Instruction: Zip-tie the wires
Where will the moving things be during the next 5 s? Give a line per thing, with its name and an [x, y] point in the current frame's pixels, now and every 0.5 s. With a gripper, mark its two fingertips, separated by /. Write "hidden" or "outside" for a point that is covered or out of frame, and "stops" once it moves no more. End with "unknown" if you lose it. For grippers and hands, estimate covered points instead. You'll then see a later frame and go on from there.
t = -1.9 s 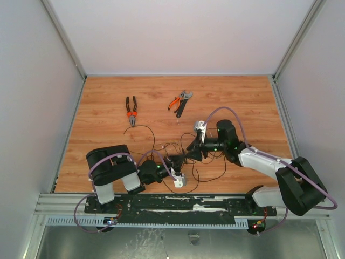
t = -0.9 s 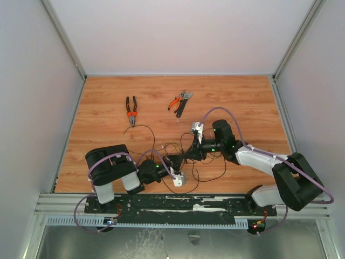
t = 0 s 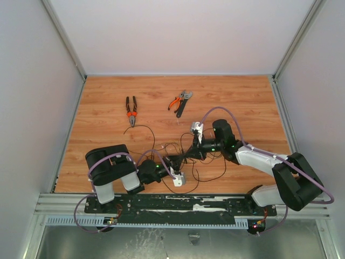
black zip tie: [184, 156] [185, 155] [185, 155] [185, 156] [185, 156] [184, 154] [184, 151] [185, 150] [186, 148] [188, 142] [187, 141]
left gripper: [184, 159]/[183, 156] [185, 158]/[184, 156] [185, 158]/[184, 155] [185, 158]/[184, 155] [185, 158]/[184, 155] [184, 156]/[183, 154] [184, 153]/[183, 151] [182, 152]/[180, 148] [174, 146]/[174, 143] [169, 137]/[173, 140] [178, 139]/[182, 143]
right gripper: [183, 155]/[183, 154] [182, 151]/[183, 150] [182, 150]/[183, 146] [181, 153]/[184, 146] [181, 155]/[183, 151] [182, 152]/[182, 150] [181, 146]/[182, 144] [182, 143]/[182, 142] [184, 140]/[185, 139] [187, 133]/[188, 132] [186, 133]/[187, 131]

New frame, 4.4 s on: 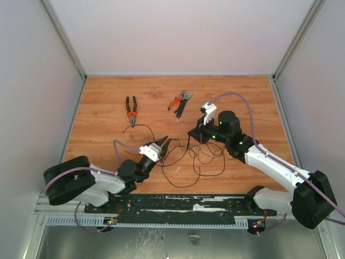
black zip tie: [188, 142] [188, 141] [187, 141] [187, 141] [187, 140] [186, 138] [185, 136] stops
left gripper: [168, 136]/[171, 139] [174, 138]/[178, 142] [186, 141]/[191, 145] [186, 140]/[189, 142] [187, 138]/[189, 139] [187, 137]/[190, 139] [185, 137]/[191, 140] [180, 135]/[188, 141] [176, 133]/[185, 139] [179, 134]/[187, 138] [180, 132]/[187, 135]
right gripper: [188, 134]/[188, 132] [187, 132]/[187, 131] [185, 133]/[186, 132] [185, 132]/[186, 130] [185, 132]/[186, 130] [185, 130]/[186, 129] [185, 128]/[185, 126] stops

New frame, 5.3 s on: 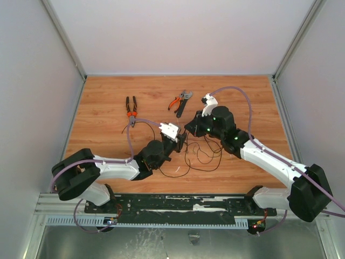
black zip tie: [185, 135] [185, 134] [183, 131] [184, 127] [184, 123] [186, 119] [188, 115] [187, 111] [185, 106] stops
left gripper: [181, 131]/[187, 134] [182, 131]/[185, 133] [183, 129]/[185, 130] [182, 131]/[185, 133] [182, 133]/[185, 135] [181, 132]/[184, 134] [179, 130]/[181, 132] [177, 127]/[180, 128] [176, 123]/[178, 124] stops
right gripper: [184, 127]/[184, 126] [184, 127]/[184, 125] [182, 124]/[183, 122] [183, 116]/[183, 115] [184, 110]/[185, 108] [188, 110]/[192, 107] [195, 115]/[204, 109] [193, 124]/[202, 117] [191, 132]/[197, 125] [186, 142]/[191, 135] [179, 145]/[182, 139]

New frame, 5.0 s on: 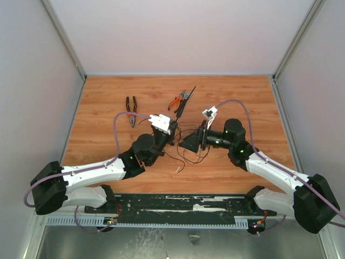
bundle of thin wires: [184, 144] [184, 144] [186, 142] [188, 137] [190, 135] [190, 134] [190, 137] [190, 139] stops
black zip tie: [185, 105] [185, 105] [182, 102] [179, 101] [177, 101] [177, 100] [178, 102] [179, 103] [181, 103] stops
left gripper: [175, 121]/[178, 123] [175, 121]/[178, 123] [173, 120]/[176, 121] [170, 119]/[173, 121] [169, 119]/[171, 121] [168, 119]/[171, 120] [169, 120]/[172, 121] [170, 120]/[173, 122] [171, 121]/[174, 122] stops
right gripper: [179, 145]/[183, 139] [177, 138]/[178, 136] [192, 133]/[193, 132] [207, 130]/[208, 128] [218, 128]/[219, 126] [222, 129]/[223, 127] [217, 128]/[219, 125] [207, 129]/[209, 126] [196, 131]/[198, 128] [184, 134]/[187, 131] [178, 135]/[180, 132]

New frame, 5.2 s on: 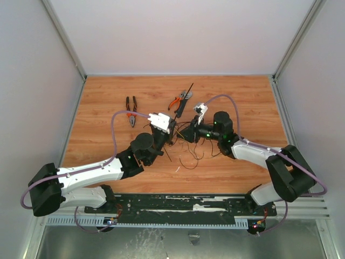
bundle of thin wires: [189, 140] [189, 141] [192, 141] [194, 141] [196, 140] [197, 139] [198, 137] [196, 139] stops
black zip tie: [183, 103] [183, 102] [181, 101] [179, 100] [177, 100] stops
left gripper: [174, 120]/[176, 121] [173, 120]/[176, 121] [172, 119]/[175, 120] [170, 118]/[173, 120] [169, 118]/[171, 119] stops
right gripper: [176, 136]/[178, 132] [181, 137]/[182, 135] [192, 140]/[193, 139] [204, 141]/[205, 139] [213, 136]/[214, 134] [222, 132]/[223, 130] [228, 130]/[229, 129] [226, 131]/[228, 129] [207, 138]/[209, 135] [182, 147]/[185, 142] [174, 148]/[177, 142]

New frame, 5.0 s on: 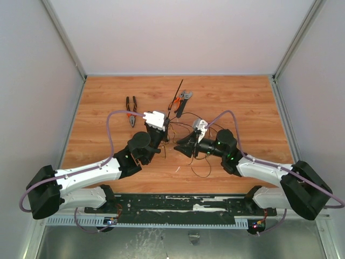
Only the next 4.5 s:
right gripper: [174, 148]/[176, 142] [173, 145]/[177, 138] [172, 138]/[176, 132] [173, 134]/[176, 130] [187, 139]/[189, 137] [200, 142]/[201, 141] [207, 140]/[208, 138] [211, 138]/[214, 135] [201, 137]/[206, 133] [191, 146]/[195, 140]

